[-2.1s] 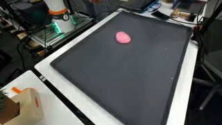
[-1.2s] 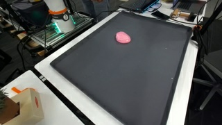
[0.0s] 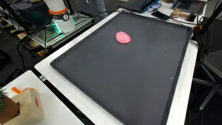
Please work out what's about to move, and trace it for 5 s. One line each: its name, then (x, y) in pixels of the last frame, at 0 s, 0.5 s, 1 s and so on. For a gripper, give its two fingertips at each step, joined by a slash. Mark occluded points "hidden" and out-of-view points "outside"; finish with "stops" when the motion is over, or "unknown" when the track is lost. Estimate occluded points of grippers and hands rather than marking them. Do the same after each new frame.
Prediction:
thin wooden stick: hidden hidden hidden hidden hidden hidden hidden (116, 9) (115, 19) (114, 25) (113, 30)
gripper: outside outside outside outside outside outside outside (114, 5)/(115, 4) (113, 16)/(114, 14) (111, 22)/(112, 20) (109, 29)/(110, 27)

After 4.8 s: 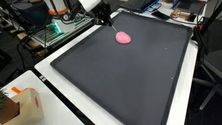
thin wooden stick: (114, 28) (112, 33) (114, 35) (120, 35) (127, 35) (131, 33) (132, 33) (134, 30) (134, 27) (135, 25) (136, 24)
gripper: (110, 26)/(111, 24) (109, 32)/(109, 30) (110, 34)/(111, 32) (117, 33)/(118, 32) (125, 33)/(125, 31) (130, 31)/(130, 29) (130, 30)/(131, 29) (135, 26)/(135, 25) (136, 24)/(135, 23) (138, 21)/(137, 20) (138, 20)/(137, 19)

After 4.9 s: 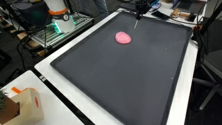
thin wooden stick: (136, 24) (134, 24) (131, 24) (127, 24) (125, 23) (125, 22) (129, 20) (132, 15) (135, 9) (135, 10) (128, 16)
gripper: (139, 20)/(138, 19) (137, 20)/(136, 20) (134, 20)/(133, 20) (130, 20)/(129, 19) (128, 19)/(127, 19) (128, 19)/(127, 18) (130, 17)/(129, 16) (134, 10)/(133, 10) (136, 3)/(135, 3) (136, 4)/(135, 4) (129, 12)/(129, 11)

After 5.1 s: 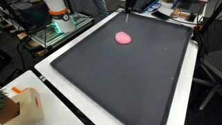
thin wooden stick: (127, 17) (123, 26) (122, 30) (122, 33) (122, 34) (122, 34) (123, 32) (123, 28) (124, 23) (124, 19) (122, 23)
gripper: (128, 14)/(127, 13) (123, 22)/(122, 21) (122, 27)/(122, 26) (122, 30)/(122, 29) (122, 31)/(122, 30) (123, 32)/(122, 30) (123, 30)/(123, 29) (124, 22)/(124, 21) (125, 13)/(124, 13) (125, 14)/(124, 13) (124, 20)/(124, 19)

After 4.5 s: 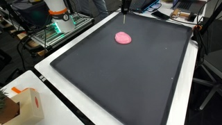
thin wooden stick: (125, 18) (122, 24) (119, 29) (119, 34) (121, 37) (126, 38) (131, 37) (133, 34) (133, 32) (133, 32) (133, 31)
gripper: (125, 14)/(124, 14) (124, 21)/(124, 19) (121, 26)/(121, 24) (121, 31)/(121, 29) (123, 34)/(123, 32) (128, 34)/(128, 32) (131, 34)/(131, 32) (133, 33)/(133, 32) (135, 31)/(134, 30) (135, 31)/(134, 30) (136, 28)/(135, 27)

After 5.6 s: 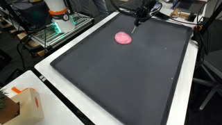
thin wooden stick: (134, 30) (131, 30) (128, 29) (126, 28) (124, 27) (126, 26) (127, 24) (129, 21) (131, 14) (131, 15) (131, 21)
gripper: (137, 26)/(136, 25) (134, 26)/(133, 25) (131, 25)/(131, 25) (128, 24)/(128, 23) (127, 23)/(126, 23) (128, 24)/(127, 24) (127, 23)/(127, 23) (130, 17)/(129, 16) (132, 8)/(132, 7) (132, 8)/(132, 7) (132, 16)/(131, 15)

